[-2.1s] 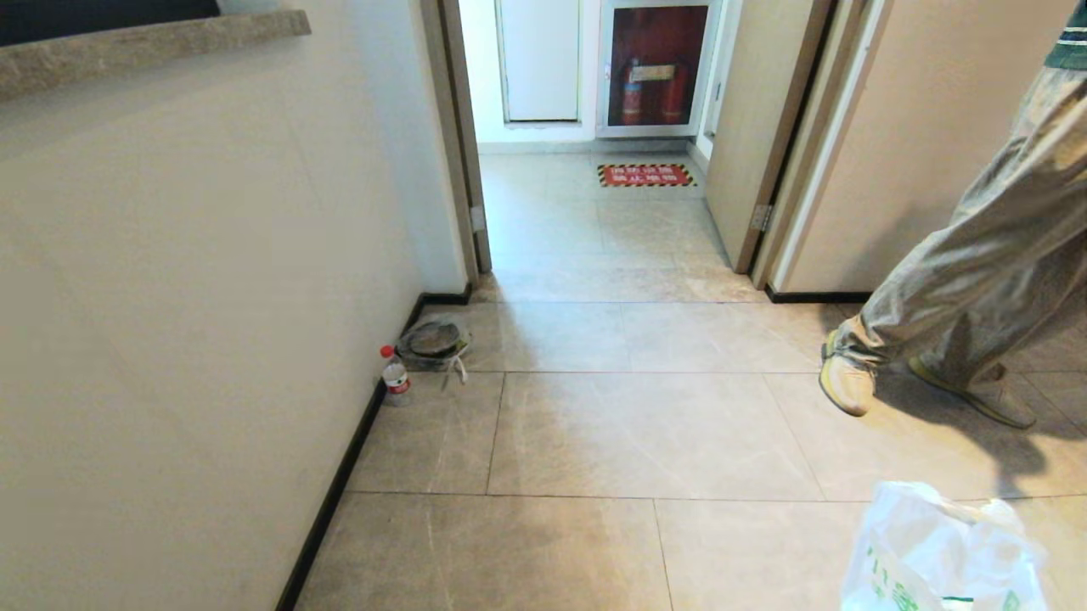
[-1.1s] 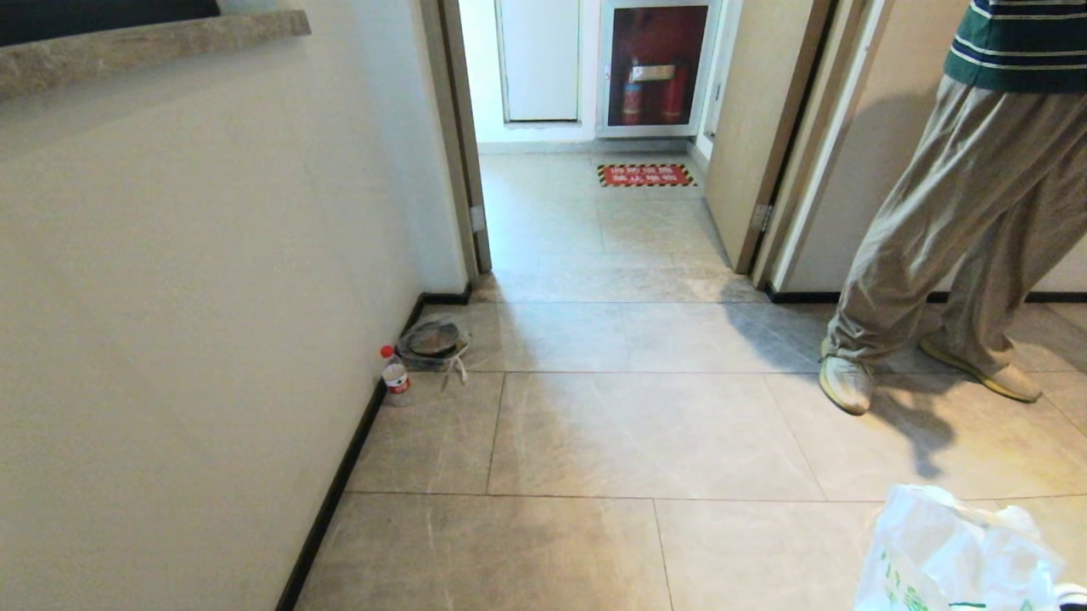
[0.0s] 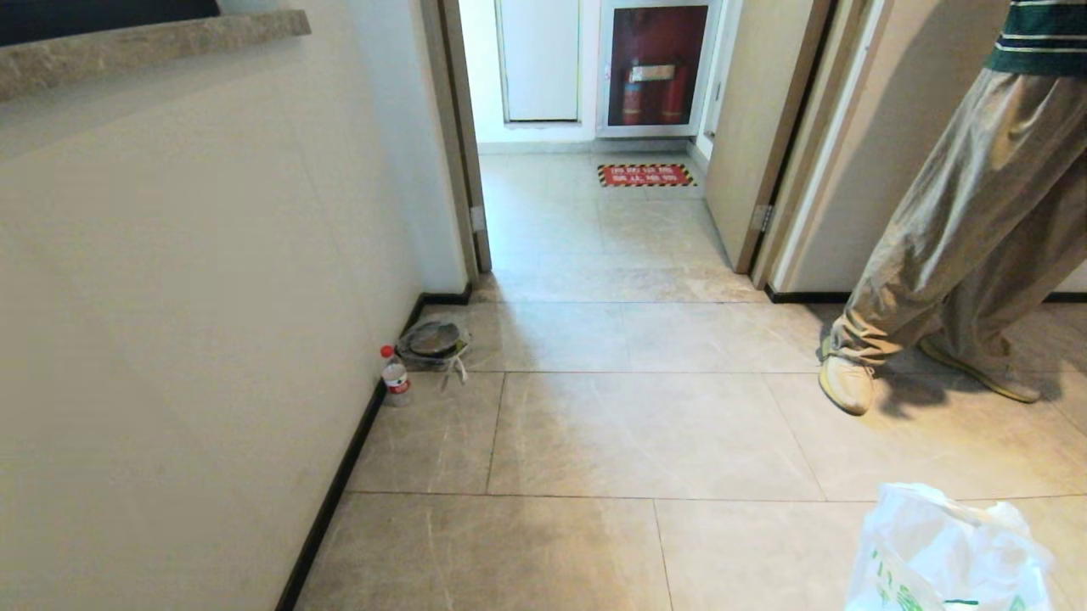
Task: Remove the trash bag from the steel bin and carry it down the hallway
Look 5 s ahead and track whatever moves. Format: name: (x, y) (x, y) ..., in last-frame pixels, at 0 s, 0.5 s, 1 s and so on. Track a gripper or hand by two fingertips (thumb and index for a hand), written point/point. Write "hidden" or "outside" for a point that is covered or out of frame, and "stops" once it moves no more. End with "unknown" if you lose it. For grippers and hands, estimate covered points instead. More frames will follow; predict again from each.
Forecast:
white plastic trash bag with green print: (948, 563) (943, 565) (905, 563) (944, 559) (970, 559) (929, 564) (887, 569) (871, 573) (872, 572) (869, 564) (868, 560)
flat orange plastic lid: hidden hidden (1031, 112) (910, 103) (762, 94) (663, 88) (563, 83) (517, 97) (493, 102) (477, 105) (474, 107)
human hand: outside outside (1033, 46)/(1039, 63) (901, 43)/(909, 59) (741, 39)/(750, 53) (634, 37)/(644, 49) (526, 35)/(538, 44) (476, 49)/(490, 57) (450, 54)/(462, 64) (430, 55)/(443, 65) (426, 57)/(439, 66)

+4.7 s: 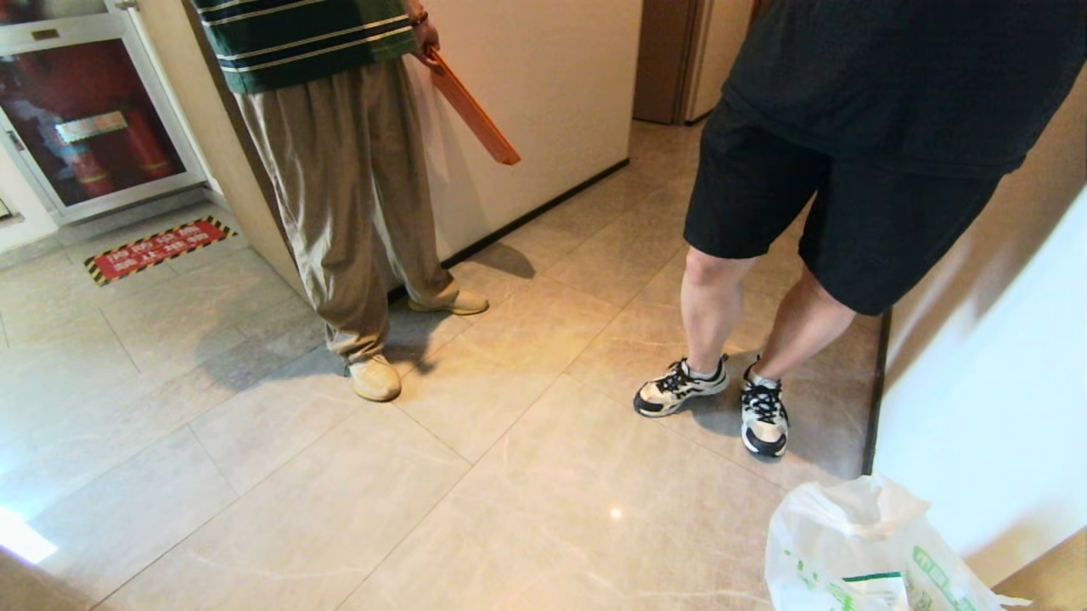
white plastic trash bag with green print: (866, 558) (870, 561) (873, 563) (874, 562) (889, 561) (885, 563) (893, 564) (926, 561) (880, 563) (896, 560) (888, 550)
flat orange plastic lid: (470, 107) (477, 108) (484, 109) (484, 109) (494, 108) (513, 108) (520, 109) (520, 109) (519, 100) (522, 77) (532, 48)
human hand: (421, 56)/(435, 65) (430, 58)/(443, 67) (438, 59)/(452, 70) (438, 59)/(453, 70) (449, 59)/(464, 69) (469, 58)/(482, 69) (476, 58)/(490, 70) (477, 58)/(491, 70) (475, 49)/(490, 60) (472, 32)/(487, 44) outside

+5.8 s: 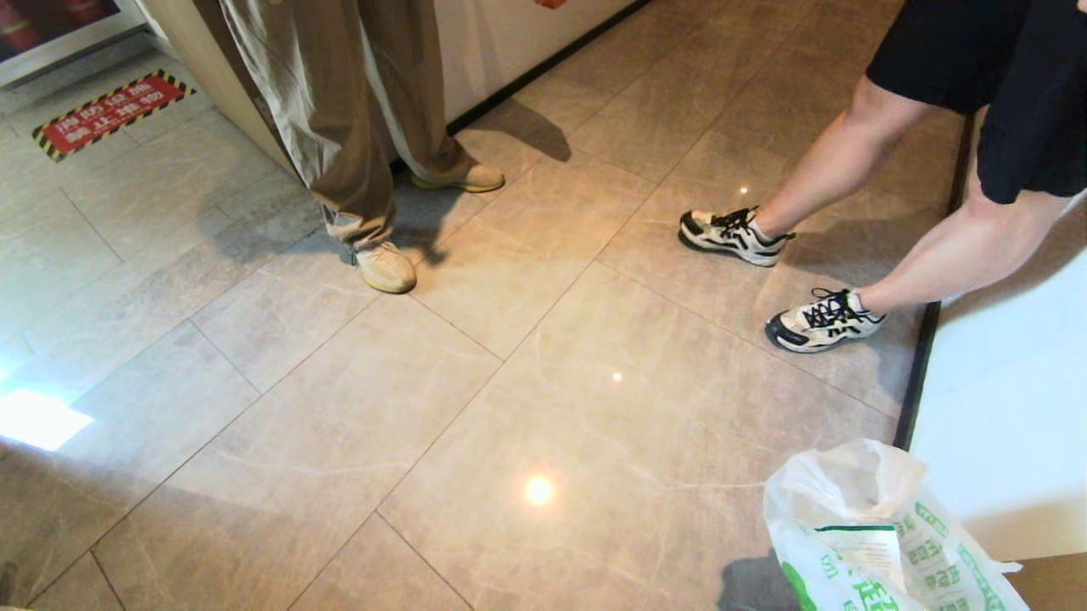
white plastic trash bag with green print: (875, 535) (878, 507) (881, 480) (874, 463) (828, 468) (776, 426) (754, 459) (759, 477) stops
flat orange plastic lid: (549, 2) (537, 6) (526, 10) (517, 14) (525, 13) (539, 12) hidden hidden hidden hidden hidden
robot's right gripper: outside outside outside (1045, 446)/(1048, 446) (933, 411)/(935, 411) (847, 406)/(849, 405) (814, 417)/(855, 400) (843, 423)/(917, 399) (929, 467)/(1002, 459) (1078, 572)/(1081, 572) outside

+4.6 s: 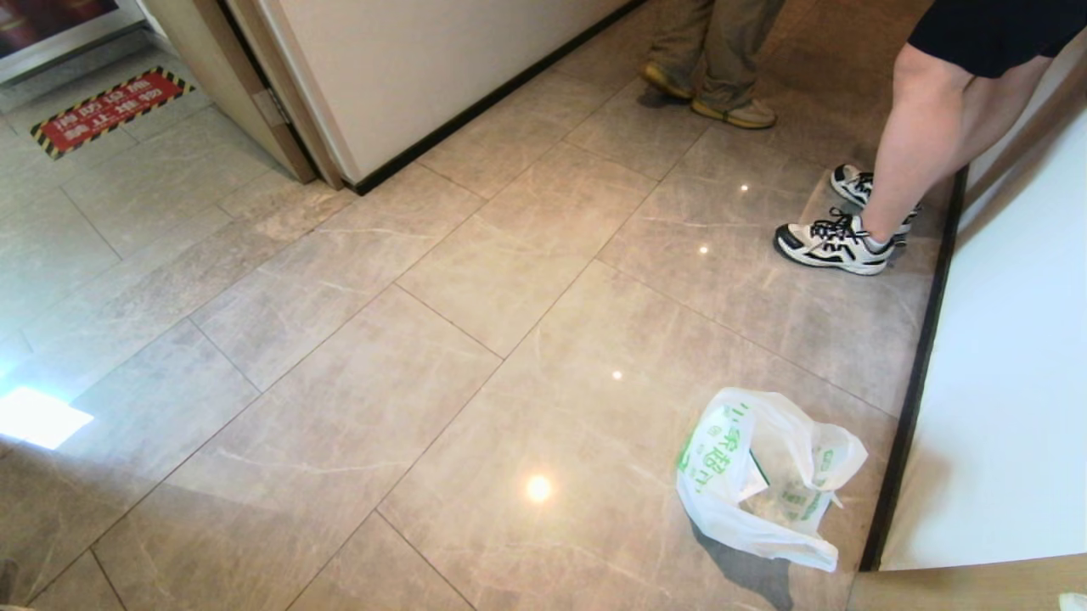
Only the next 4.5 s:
white plastic trash bag with green print: (766, 477) (766, 477) (766, 477) (766, 477) (766, 480) (761, 492) (756, 511) (751, 531) (749, 547) (749, 553)
human hand: outside outside outside outside outside outside outside outside (810, 2)/(814, 11) (798, 7)/(793, 20)

